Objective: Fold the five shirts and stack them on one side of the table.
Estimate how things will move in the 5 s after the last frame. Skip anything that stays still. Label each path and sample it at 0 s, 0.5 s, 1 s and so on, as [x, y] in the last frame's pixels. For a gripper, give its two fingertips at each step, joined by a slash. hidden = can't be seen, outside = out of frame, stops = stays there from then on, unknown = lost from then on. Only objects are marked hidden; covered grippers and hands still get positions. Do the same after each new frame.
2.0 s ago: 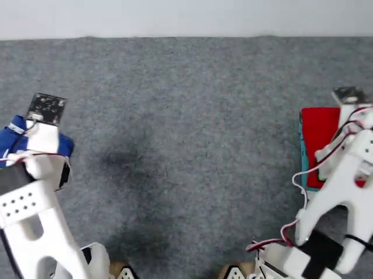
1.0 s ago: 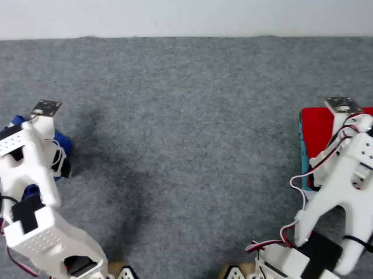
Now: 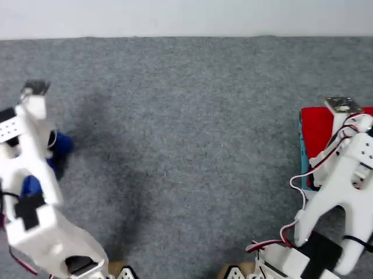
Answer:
blue printed T-shirt: [26, 159] [44, 169] [82, 174] [88, 174] [95, 173] [96, 173] [96, 173] [96, 173] [111, 163] [131, 154] [133, 150]
left gripper: [49, 148]/[43, 145] [115, 138]/[110, 135] [191, 149]/[186, 144] [161, 137]/[151, 134] [131, 126]/[115, 123] [117, 135]/[103, 131] [115, 138]/[101, 133] [115, 143]/[101, 138] [117, 148]/[103, 142] [149, 170]/[135, 160] [178, 173]/[164, 159]
right gripper: [314, 180]/[319, 176] [314, 180]/[319, 176] [314, 180]/[319, 176] [274, 170]/[284, 162] [235, 159]/[248, 148] [208, 148]/[221, 136] [197, 143]/[208, 131] [190, 135]/[196, 130] [213, 98]/[219, 95] [234, 96]/[240, 92] [238, 84]/[244, 80]

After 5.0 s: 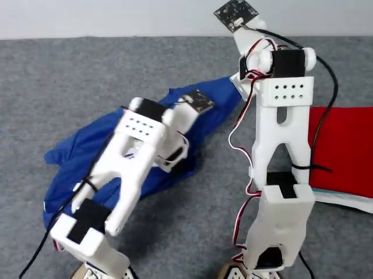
blue printed T-shirt: [133, 150] [133, 150] [135, 150] [143, 150] [145, 154] [147, 158] [148, 160] [148, 160] [149, 160] [154, 161] [155, 164]
left gripper: [178, 173]/[164, 159] [182, 170]/[173, 161] [174, 161]/[169, 156] [118, 129]/[112, 124] [110, 145]/[102, 140] [102, 162]/[91, 156] [100, 173]/[86, 166] [102, 176]/[88, 168] [104, 179]/[91, 171] [122, 195]/[109, 186] [159, 217]/[146, 204]
right gripper: [238, 84]/[244, 80] [239, 85]/[245, 81] [247, 88]/[254, 83] [281, 96]/[293, 90] [270, 113]/[282, 106] [259, 129]/[272, 121] [245, 147]/[260, 138] [234, 160]/[247, 153] [239, 159]/[246, 153] [258, 134]/[264, 129] [273, 115]/[279, 112]

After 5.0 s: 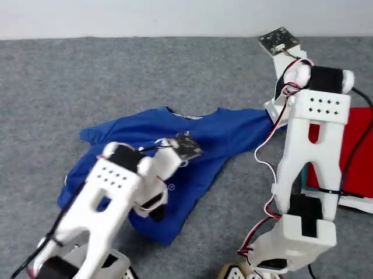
blue printed T-shirt: [155, 164] [155, 164] [155, 164] [160, 159] [163, 150] [168, 133] [182, 119] [198, 119] [186, 131] [41, 142] [64, 149]
left gripper: [159, 217]/[146, 204] [173, 235]/[164, 220] [175, 244]/[167, 227] [168, 214]/[162, 205] [138, 168]/[132, 164] [62, 109]/[55, 105] [7, 85]/[0, 79] [9, 86]/[0, 80] [7, 99]/[0, 91] [13, 93]/[5, 78] [38, 78]/[30, 65]
right gripper: [273, 115]/[279, 112] [273, 115]/[279, 112] [273, 115]/[279, 112] [281, 116]/[287, 112] [290, 112]/[296, 107] [313, 96]/[326, 91] [348, 76]/[366, 71] [372, 60]/[372, 52] [372, 80]/[372, 71] [372, 68]/[372, 64] [345, 99]/[355, 96]

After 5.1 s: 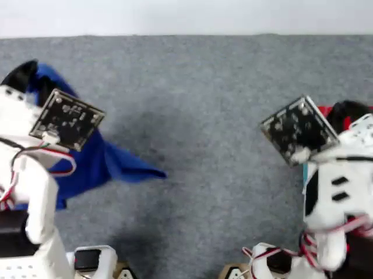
blue printed T-shirt: [69, 150] [123, 141] [143, 166] [139, 178] [137, 179] [136, 176] [135, 174] [145, 134] [166, 113] [185, 121] [192, 132]
left gripper: [43, 76]/[35, 63] [108, 64]/[104, 49] [118, 106]/[113, 96] [104, 137]/[98, 131] [90, 144]/[84, 138] [74, 136]/[68, 131] [59, 129]/[51, 124] [36, 98]/[28, 87] [17, 83]/[9, 68] [17, 84]/[9, 68] [37, 93]/[30, 79]
right gripper: [340, 105]/[351, 103] [294, 154]/[307, 145] [242, 187]/[256, 174] [204, 204]/[218, 188] [189, 208]/[202, 192] [196, 181]/[205, 170] [203, 153]/[209, 148] [256, 79]/[263, 67] [322, 44]/[332, 15] [363, 67]/[370, 44] [343, 83]/[345, 68]

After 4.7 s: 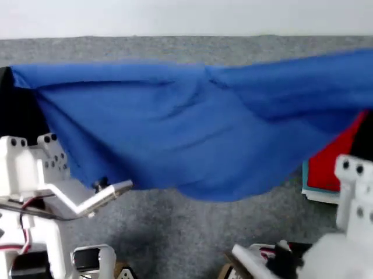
blue printed T-shirt: [195, 122] [190, 139] [185, 156] [184, 148] [184, 120] [182, 124] [180, 137] [178, 150] [176, 152] stops
left gripper: [17, 84]/[8, 69] [51, 99]/[44, 86] [85, 114]/[80, 103] [97, 92]/[92, 82] [98, 51]/[94, 40] [96, 71]/[92, 62] [95, 108]/[90, 101] [93, 144]/[88, 139] [93, 150]/[88, 144] [89, 162]/[77, 151] [88, 146]/[70, 135]
right gripper: [372, 87]/[372, 69] [323, 80]/[326, 67] [272, 72]/[278, 65] [257, 54]/[264, 46] [261, 25]/[268, 16] [254, 51]/[261, 43] [244, 91]/[251, 85] [234, 131]/[240, 127] [235, 171]/[241, 166] [236, 180]/[242, 174] [231, 160]/[245, 152]

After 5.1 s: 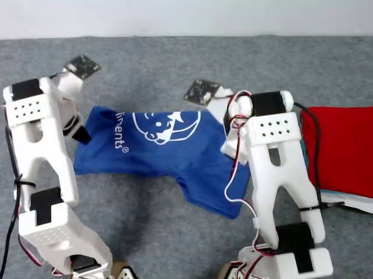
left gripper: [87, 141]/[69, 131] [97, 126]/[82, 121] [104, 116]/[91, 115] [107, 114]/[97, 113] [112, 111]/[103, 110] [124, 104]/[113, 102] [155, 113]/[144, 108] [185, 155]/[176, 148] [189, 168]/[182, 160] [200, 183]/[193, 171] [213, 214]/[209, 200]
right gripper: [230, 155]/[245, 146] [229, 141]/[243, 130] [228, 132]/[242, 121] [230, 132]/[243, 121] [235, 131]/[247, 121] [254, 127]/[267, 118] [292, 135]/[305, 128] [354, 160]/[363, 158] outside outside outside

